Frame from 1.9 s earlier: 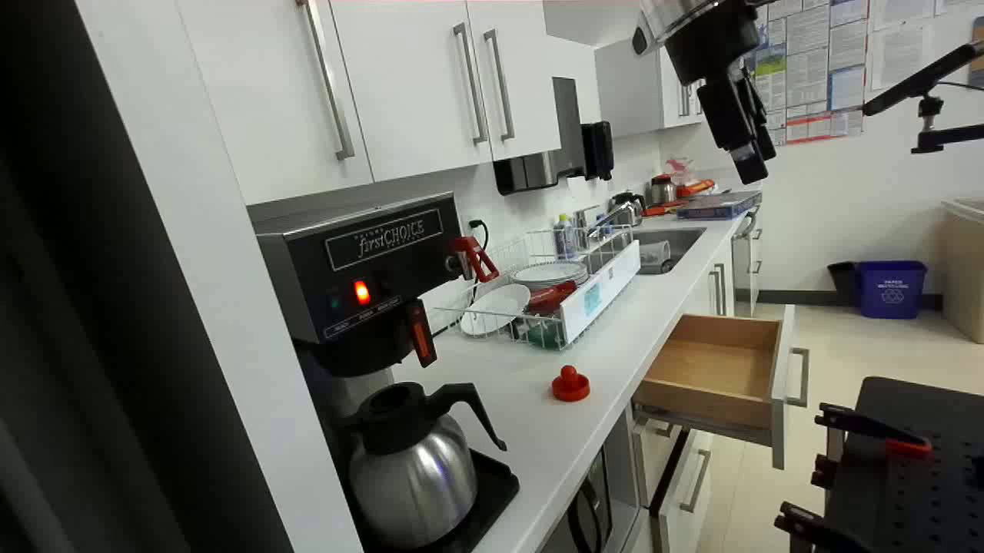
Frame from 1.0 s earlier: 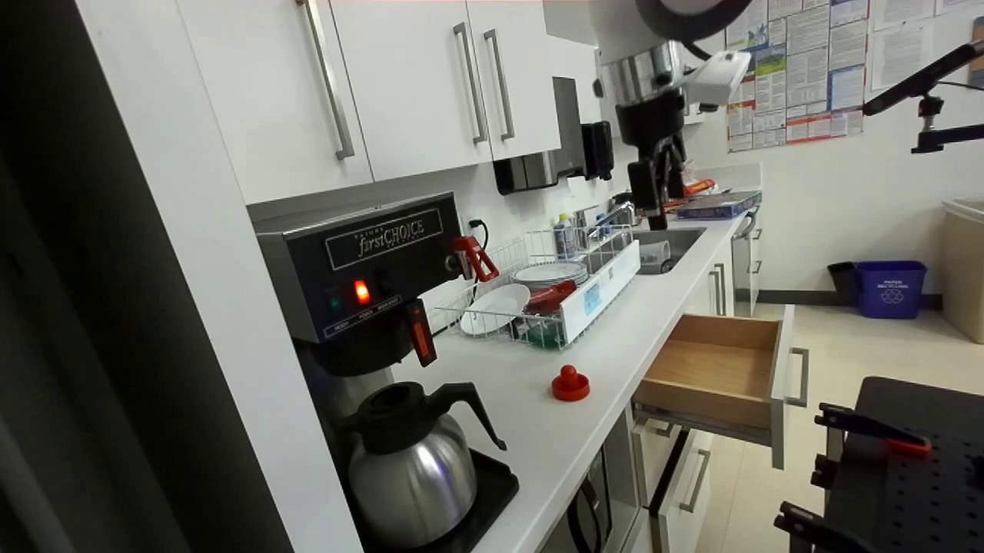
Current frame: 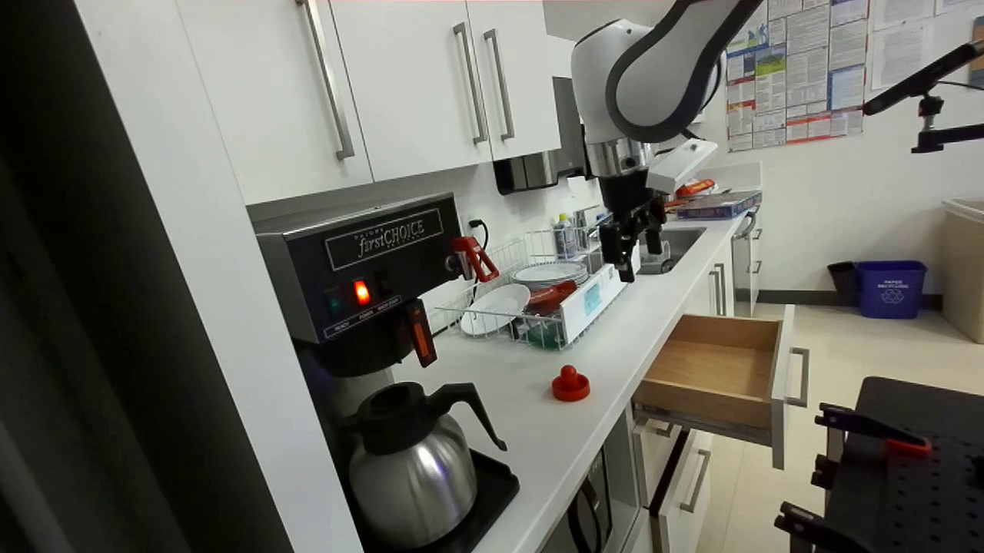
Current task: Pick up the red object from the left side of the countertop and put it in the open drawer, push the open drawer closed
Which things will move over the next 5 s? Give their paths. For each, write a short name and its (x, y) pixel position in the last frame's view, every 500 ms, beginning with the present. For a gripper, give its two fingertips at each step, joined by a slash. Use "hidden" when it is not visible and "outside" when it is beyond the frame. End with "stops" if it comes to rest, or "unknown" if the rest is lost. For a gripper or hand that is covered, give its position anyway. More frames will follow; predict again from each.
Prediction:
red air hockey pusher: (570, 384) (570, 384) (570, 384) (570, 384) (570, 384) (570, 384) (580, 377) (621, 350) (662, 326) (705, 318) (744, 310)
gripper: (652, 254)/(628, 279) (617, 299)/(585, 314) (596, 332)/(565, 347) (585, 348)/(554, 364) (579, 361)/(548, 376) (568, 374)/(555, 381) (570, 370)/(556, 375) (599, 330)/(584, 335) (669, 315)/(653, 319) (747, 298)/(729, 300) (748, 298)/(730, 300)

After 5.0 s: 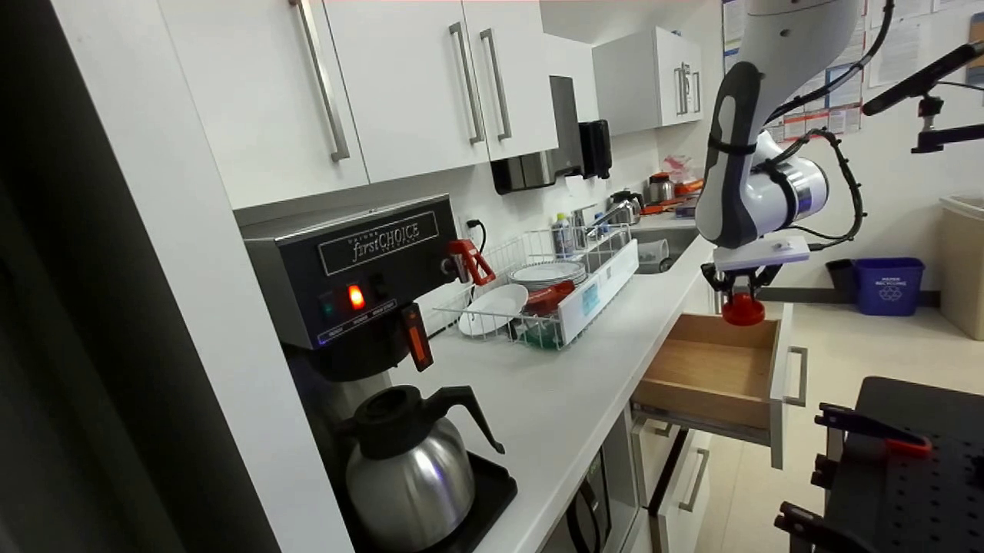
red air hockey pusher: (744, 310) (743, 315) (745, 331) (735, 347) (724, 360) (718, 370) stops
gripper: (748, 298)/(730, 300) (750, 305)/(733, 305) (755, 324)/(739, 323) (741, 339)/(726, 339) (727, 352)/(713, 351) (729, 355)/(704, 355) (731, 331)/(693, 332) (772, 280)/(730, 286) (853, 270)/(801, 273) (885, 312)/(856, 307) (872, 331)/(872, 330)

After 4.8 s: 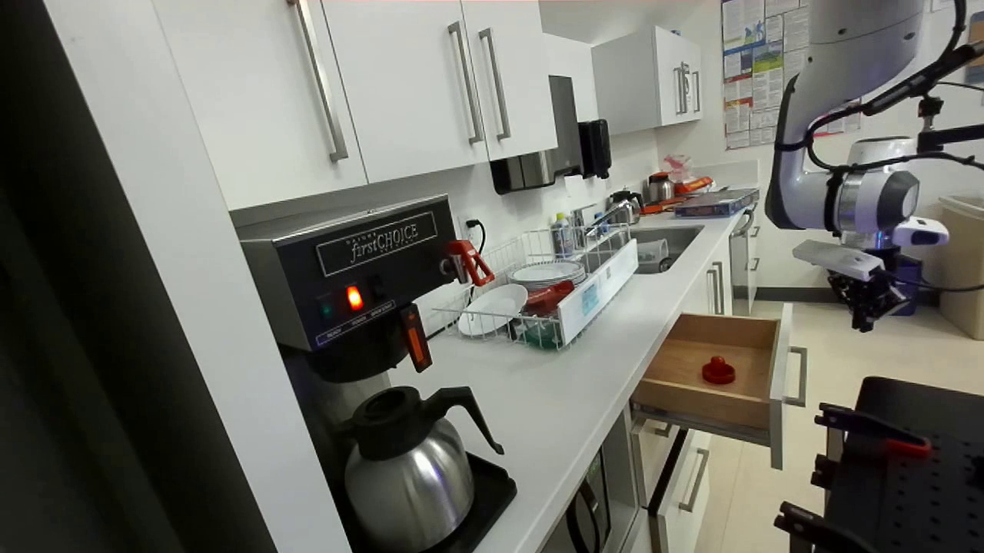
red air hockey pusher: (718, 370) (718, 370) (718, 370) (718, 370) (718, 370) (703, 368) (671, 363) hidden hidden hidden hidden
wooden drawer with white front: (716, 378) (716, 378) (716, 378) (716, 378) (716, 378) (702, 376) (669, 371) (640, 366) (622, 363) stops
gripper: (866, 328)/(859, 325) (880, 336)/(879, 335) (856, 336)/(855, 336) (830, 349)/(830, 349) (807, 364)/(807, 364) (780, 368)/(780, 368) (736, 362)/(735, 362) (699, 356)/(699, 356) (678, 355)/(678, 355) (674, 357)/(673, 357) (688, 347)/(688, 347)

